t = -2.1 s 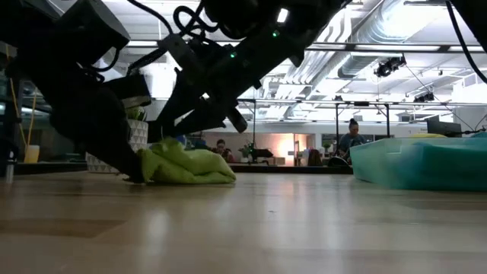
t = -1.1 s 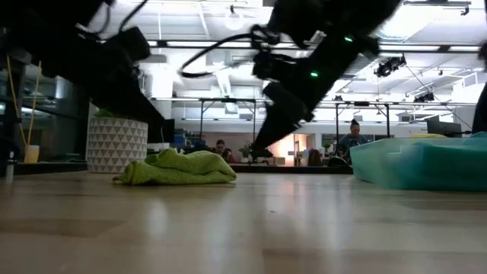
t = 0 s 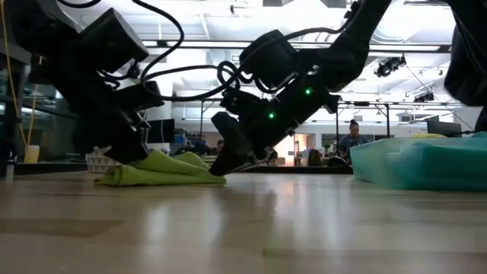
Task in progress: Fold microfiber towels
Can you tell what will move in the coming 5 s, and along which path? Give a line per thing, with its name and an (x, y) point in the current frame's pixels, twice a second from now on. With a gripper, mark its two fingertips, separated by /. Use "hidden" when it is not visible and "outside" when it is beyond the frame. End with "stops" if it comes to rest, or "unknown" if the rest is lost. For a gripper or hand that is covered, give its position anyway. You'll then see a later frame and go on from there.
green microfiber towel: (161, 170) (161, 170) (161, 170) (161, 169) (162, 167) (164, 164) (180, 162) (278, 154) (356, 143) (395, 135) (428, 134)
robot's left gripper: (149, 169)/(149, 169) (136, 134)/(136, 134) (77, 114)/(77, 114) (75, 173)/(75, 173) (95, 173)/(95, 173) (94, 174)/(94, 174) (93, 168)/(93, 168) (109, 146)/(109, 146) (139, 133)/(139, 132) (189, 80)/(189, 80) (188, 74)/(188, 74)
robot's right gripper: (213, 179)/(213, 179) (210, 132)/(210, 132) (209, 138)/(220, 148) (205, 161)/(221, 176) (192, 164)/(208, 183) (189, 167)/(203, 180) (214, 173)/(215, 173) (306, 141)/(306, 141) (378, 125)/(378, 125) (427, 122)/(427, 122) (450, 124)/(450, 124)

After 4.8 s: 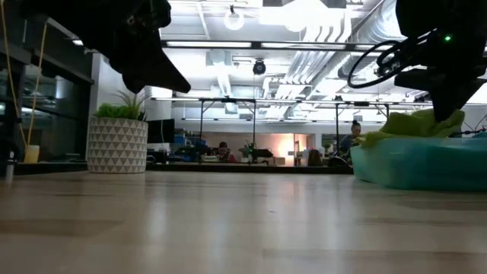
green microfiber towel: (411, 132) (445, 136) (447, 138) (450, 139) stops
robot's left gripper: (189, 74)/(189, 74) (189, 73)/(189, 73) (189, 72)/(189, 72) (190, 72)/(190, 72) (190, 72)/(190, 72) (191, 58)/(191, 58) (145, 14)/(145, 14) (139, 3)/(139, 3) (127, 20)/(127, 20) (114, 26)/(114, 26) (123, 44)/(123, 44)
robot's right gripper: (442, 121)/(442, 121) (447, 132)/(447, 132) (457, 138)/(457, 138) (450, 136)/(466, 129) (404, 107)/(422, 102) (307, 86)/(317, 90) (330, 70)/(333, 73) (358, 48)/(358, 48) (361, 59)/(361, 59) (362, 64)/(362, 64) (365, 62)/(365, 62)

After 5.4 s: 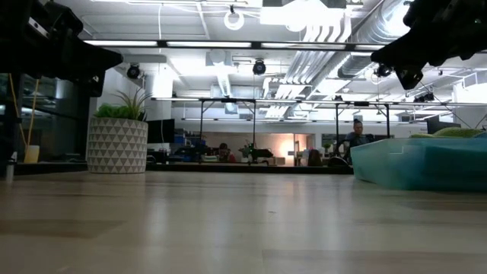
robot's right gripper: (369, 59)/(369, 59) (389, 44)/(389, 44) (396, 57)/(396, 57) (394, 62)/(394, 62) stops

